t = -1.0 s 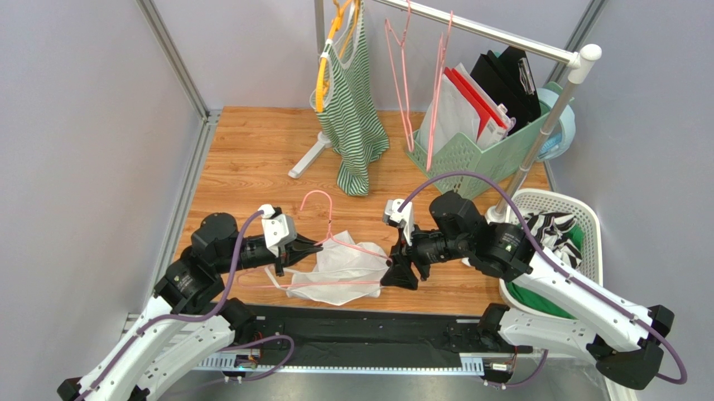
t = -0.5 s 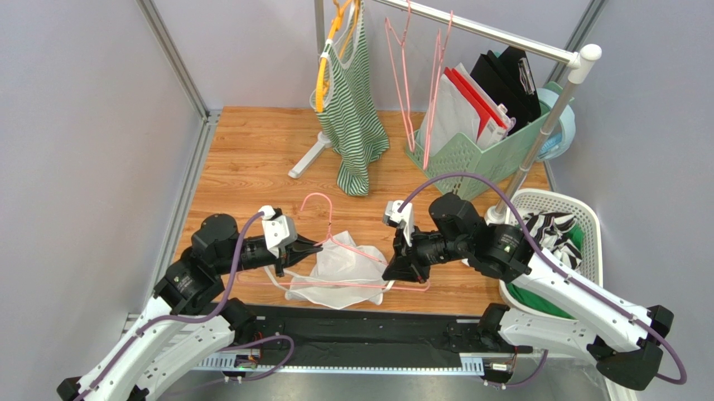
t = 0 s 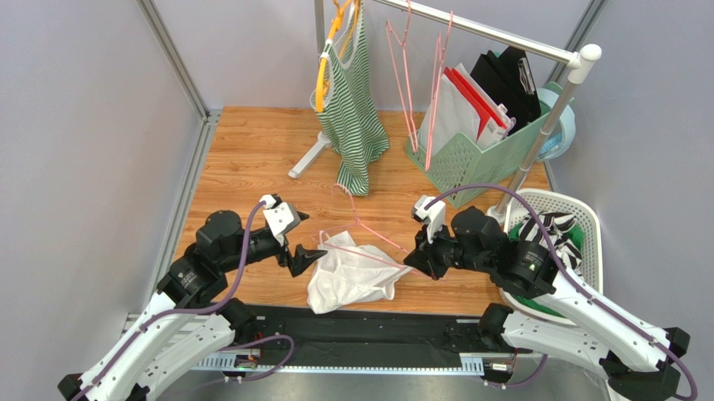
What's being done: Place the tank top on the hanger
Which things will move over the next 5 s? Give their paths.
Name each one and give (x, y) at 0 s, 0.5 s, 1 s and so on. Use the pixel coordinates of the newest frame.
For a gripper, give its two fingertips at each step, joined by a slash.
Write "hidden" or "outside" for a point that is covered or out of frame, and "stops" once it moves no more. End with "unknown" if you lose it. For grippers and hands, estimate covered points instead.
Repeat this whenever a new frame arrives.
pink wire hanger: (367, 235) (399, 222) (422, 215) (445, 205) (462, 179) (488, 152) (488, 120) (475, 90) (472, 89) (471, 99) (470, 105)
white tank top: (354, 273) (371, 260) (392, 245) (410, 233) (433, 217) (457, 207) (463, 189) (455, 171) (449, 163) stops
robot's right gripper: (406, 260)/(406, 260) (431, 252)/(431, 252) (442, 246)/(442, 246) (459, 235)/(459, 235) (476, 221)/(476, 221) (507, 200)/(507, 200) (508, 177)/(508, 177) (493, 146)/(493, 146) (493, 125)/(493, 125) (479, 145)/(479, 145) (465, 148)/(503, 147)

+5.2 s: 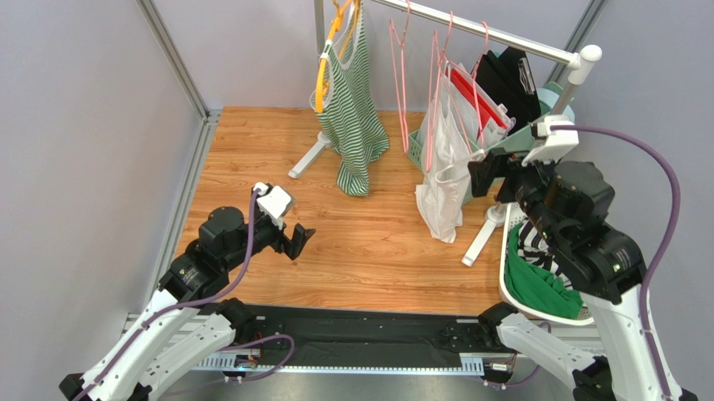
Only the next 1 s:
robot's left gripper: (288, 204)/(314, 228) (248, 195)/(282, 205) (240, 194)/(276, 199)
robot's right gripper: (473, 163)/(512, 160) (481, 208)/(517, 202) (469, 223)/(503, 217)

